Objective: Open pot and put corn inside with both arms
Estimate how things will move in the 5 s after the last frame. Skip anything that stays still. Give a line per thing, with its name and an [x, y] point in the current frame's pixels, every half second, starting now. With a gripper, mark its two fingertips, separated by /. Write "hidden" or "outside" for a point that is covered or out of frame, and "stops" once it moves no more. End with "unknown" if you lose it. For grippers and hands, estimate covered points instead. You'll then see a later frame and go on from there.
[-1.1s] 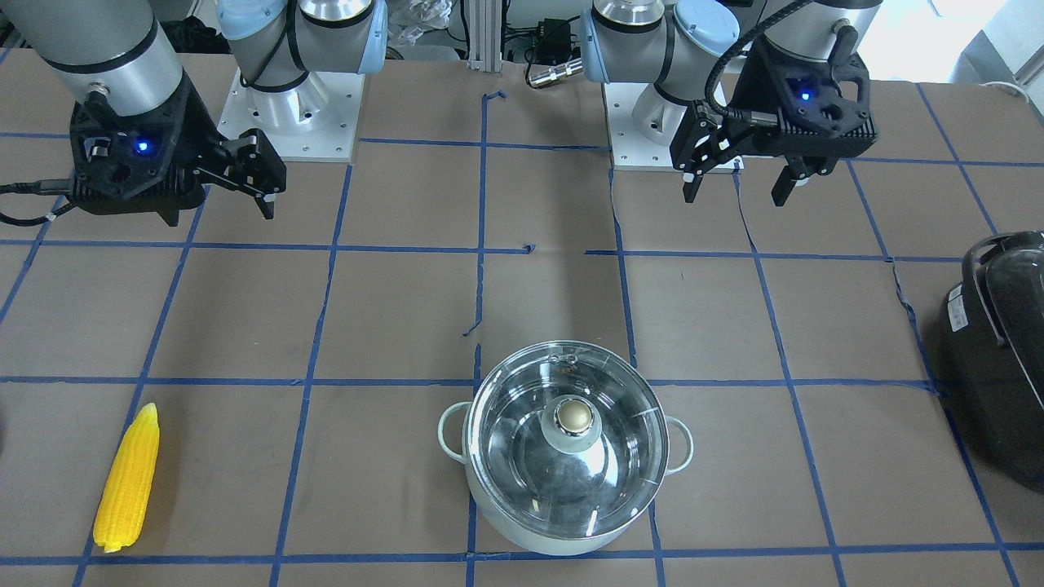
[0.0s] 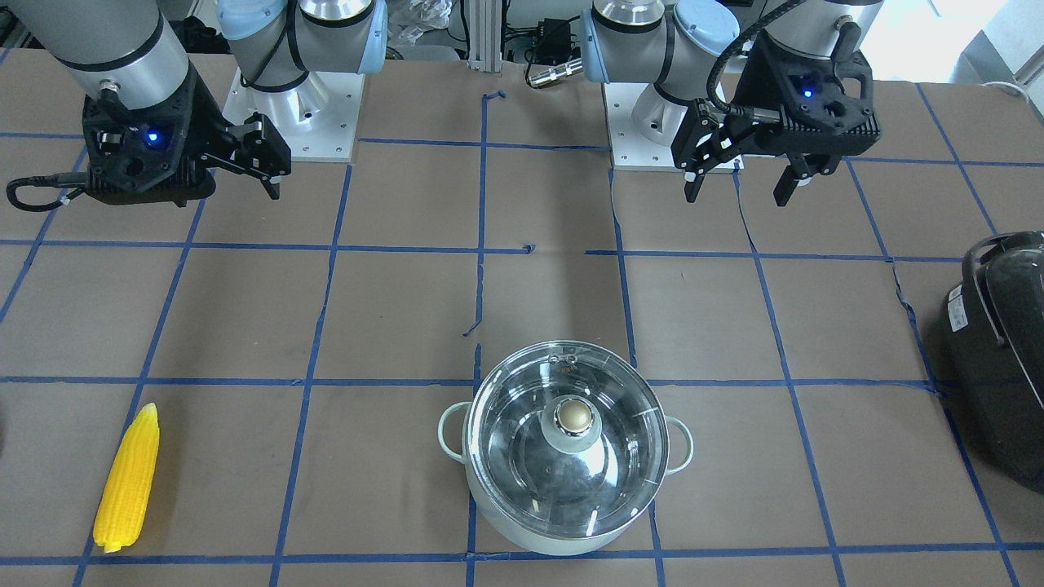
yellow corn cob: [129, 478] [129, 478] [129, 478] [129, 478] [129, 478] [129, 478] [129, 478] [129, 478] [132, 479] [123, 476] [97, 462]
robot's left gripper: [772, 203]/[691, 199] [773, 202]/[691, 198] [774, 188]/[691, 184] [772, 184]/[690, 181] [769, 181]/[688, 178] [764, 192]/[685, 189] [750, 277]/[673, 281] [697, 368]/[618, 373] [640, 412]/[564, 418] [616, 421]/[542, 428] [602, 423]/[548, 428]
robot's right gripper: [273, 194]/[188, 201] [265, 190]/[176, 198] [263, 202]/[175, 207] [238, 262]/[146, 266] [174, 337]/[90, 334] [159, 415]/[79, 410] [149, 465]/[76, 459] [161, 481]/[92, 476] [168, 483]/[109, 478] [150, 485]/[119, 482] [111, 467]/[76, 464]

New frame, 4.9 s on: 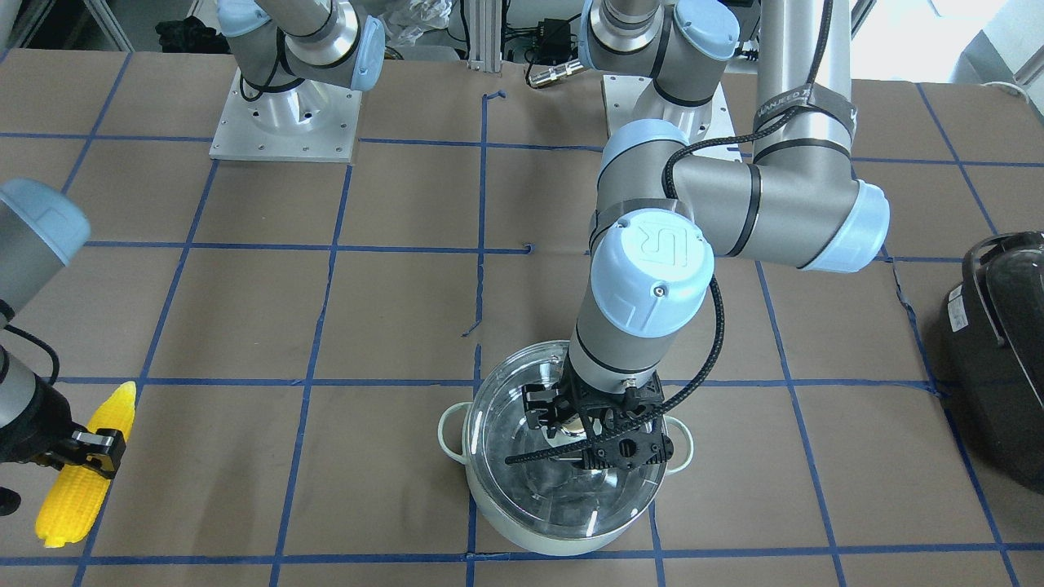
yellow corn cob: [86, 466] [166, 431] [264, 408] [402, 415] [539, 422] [572, 437] [574, 448] stops
glass pot lid: [566, 435] [587, 445] [631, 444] [726, 420] [821, 395] [826, 382] [808, 386] [799, 391] stops
robot's left gripper: [605, 423]/[546, 428] [601, 425]/[561, 429] [674, 425]/[632, 431] [822, 408]/[783, 414] [874, 384]/[839, 389] [849, 370]/[818, 375] [825, 380]/[796, 383] [821, 381]/[792, 383] [818, 383]/[790, 385] [845, 382]/[792, 387] [865, 356]/[798, 357]
robot's right gripper: [116, 473]/[81, 469] [143, 429]/[113, 425] [287, 402]/[258, 399] [403, 396]/[374, 395] [558, 409]/[531, 410] [593, 421]/[563, 426] [608, 426]/[553, 437] [569, 398]/[492, 418] [438, 324]/[351, 331] [348, 273]/[260, 273] [316, 244]/[229, 244]

